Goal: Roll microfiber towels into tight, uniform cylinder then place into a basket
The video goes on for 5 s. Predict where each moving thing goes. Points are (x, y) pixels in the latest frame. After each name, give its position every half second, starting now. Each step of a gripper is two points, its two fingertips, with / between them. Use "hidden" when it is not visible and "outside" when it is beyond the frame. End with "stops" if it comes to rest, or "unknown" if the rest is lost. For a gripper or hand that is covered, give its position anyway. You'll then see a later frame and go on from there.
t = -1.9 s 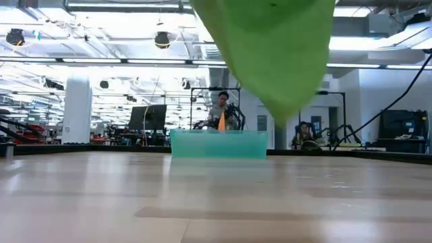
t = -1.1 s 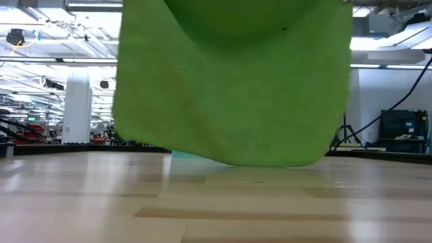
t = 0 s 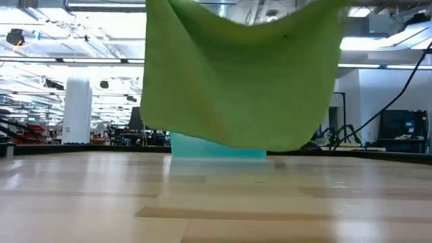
green microfiber towel: (240, 76) (245, 109) (236, 142) (229, 153) (228, 157) (229, 162) (229, 167) stops
robot's left gripper: outside (124, 19)/(124, 19) (83, 70)/(83, 70) (118, 98)/(118, 98) (125, 105)/(125, 105) (122, 106)/(125, 105) (121, 108)/(126, 107) (146, 90)/(151, 87) (149, 90)/(155, 88) (159, 134)/(166, 133) (193, 164)/(200, 162)
robot's right gripper: outside outside outside (367, 134)/(367, 134) (351, 142)/(351, 142) (350, 143)/(350, 142) (354, 146)/(354, 144) (348, 145)/(349, 139) (353, 129)/(352, 121) (345, 84)/(343, 80) (333, 75)/(334, 76)

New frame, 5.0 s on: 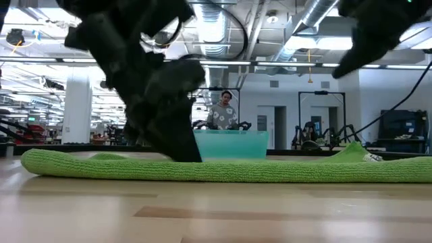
green microfiber towel: (229, 168) (220, 164) (205, 161) (204, 161) (209, 162) (211, 166) (203, 171) (203, 171) (203, 171) (203, 171) (208, 172)
robot's left gripper: (193, 164)/(200, 162) (183, 174)/(187, 177) (197, 131)/(201, 135) (274, 134)/(284, 135) (285, 164)/(294, 165) (268, 192)/(269, 190) (183, 146)/(178, 151) (137, 113)/(135, 123) (128, 117)/(127, 123) (144, 124)/(144, 124) (164, 139)/(164, 139)

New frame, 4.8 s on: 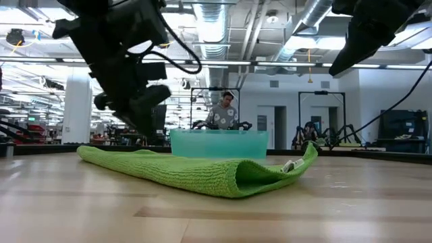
green microfiber towel: (203, 171) (217, 175) (231, 179) (239, 182) (240, 182) (240, 182) (240, 182) (248, 180) (292, 178) (323, 178) (327, 178)
robot's left gripper: (152, 138)/(152, 138) (160, 160)/(160, 160) (185, 161)/(185, 161) (214, 146)/(214, 146) (182, 84)/(182, 84) (142, 90)/(142, 90) (144, 90)/(144, 90) (146, 90)/(146, 90) stops
robot's right gripper: (330, 72)/(330, 74) (330, 72)/(330, 74) (330, 72)/(330, 74) (317, 61)/(317, 64) (284, 69)/(284, 69) (237, 76)/(235, 78) (210, 131)/(211, 131) (220, 165)/(220, 162) (274, 168)/(273, 166) (303, 160)/(301, 156) (316, 96)/(312, 95)

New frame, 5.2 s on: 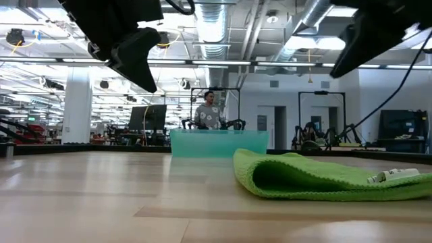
green microfiber towel: (327, 178) (327, 178) (327, 178) (327, 178) (327, 178) (327, 178) (327, 178) (327, 178) (328, 178) (328, 179) (331, 165)
robot's left gripper: (152, 90)/(154, 91) (171, 84)/(182, 83) (213, 38)/(218, 24) (257, 77)/(259, 68) (263, 39)/(261, 21) (245, 9)/outside (258, 87)/(250, 85) (295, 112)/(292, 109) (279, 168)/(273, 178) (279, 172)/(276, 176) (279, 173)/(279, 173)
robot's right gripper: (335, 76)/(330, 77) (367, 52)/(354, 58) (396, 82)/(371, 81) (401, 30)/(370, 38) (397, 35)/(360, 43) outside/(366, 19) outside/(390, 118) outside/(417, 145) outside/(408, 177) outside outside

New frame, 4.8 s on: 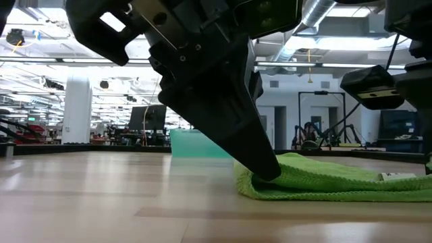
green microfiber towel: (329, 179) (333, 144) (338, 109) (332, 96) (314, 120) (307, 140) (305, 146) (307, 158) (306, 160) stops
robot's left gripper: (279, 172)/(278, 174) (281, 168)/(281, 168) (274, 57)/(274, 57) outside (247, 33)/(247, 33) (256, 84)/(256, 84) (261, 87)/(262, 87) (254, 87)/(257, 91) (240, 89)/(242, 93) (252, 85)/(254, 88) (275, 79)/(276, 81)
robot's right gripper: outside outside outside outside (382, 78)/(381, 78) (359, 126)/(359, 126) (354, 134)/(354, 133) (345, 135)/(345, 135) (345, 139)/(343, 134) (358, 105)/(356, 102) (387, 113)/(377, 112)

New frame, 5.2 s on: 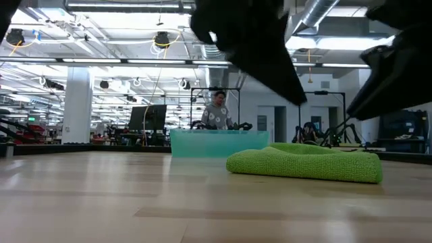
robot's left gripper: (300, 96)/(301, 99) (283, 155)/(285, 159) (270, 168)/(274, 171) (277, 155)/(281, 156) (236, 89)/(237, 93) (166, 99)/(162, 104) (136, 123)/(136, 123) (178, 65)/(178, 65) (210, 78)/(210, 77) (238, 113)/(238, 112) (253, 145)/(253, 154)
robot's right gripper: (358, 116)/(350, 113) (344, 152)/(334, 146) (359, 187)/(345, 179) (404, 171)/(383, 165) (404, 123)/(386, 122) outside outside outside (431, 51)/(405, 58) outside/(398, 70) (419, 87)/(377, 90)

